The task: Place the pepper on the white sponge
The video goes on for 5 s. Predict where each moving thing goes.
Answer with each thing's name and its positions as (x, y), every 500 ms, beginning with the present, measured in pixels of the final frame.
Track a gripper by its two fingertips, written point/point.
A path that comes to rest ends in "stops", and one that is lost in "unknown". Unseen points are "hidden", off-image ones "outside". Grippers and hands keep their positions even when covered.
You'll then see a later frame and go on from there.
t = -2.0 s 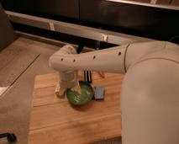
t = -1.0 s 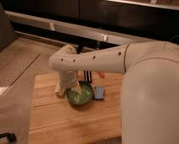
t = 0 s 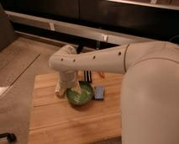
robot's right gripper: (62, 95)/(79, 93) (60, 90)/(77, 87) (69, 75)/(85, 72) (66, 76)/(83, 73) (70, 72)/(86, 70) (80, 70)/(95, 67) (91, 71)/(105, 69) (93, 70)/(106, 68) (97, 68)/(110, 66) (99, 68)/(111, 67) (102, 68)/(114, 67)

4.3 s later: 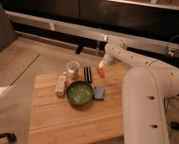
red chili pepper: (101, 72) (101, 72) (101, 72) (101, 72) (101, 72) (103, 69) (104, 67) (105, 69) (105, 74) (103, 78) (102, 84)
robot's right gripper: (98, 68)/(111, 66) (99, 68)/(112, 67) (104, 69)/(116, 68) (101, 71)/(112, 69) (98, 74)/(109, 72) (100, 73)/(106, 72) (103, 71)/(104, 71) (103, 68)/(104, 68) (103, 78)/(104, 78) (104, 80)/(105, 80) (100, 86)/(101, 86)

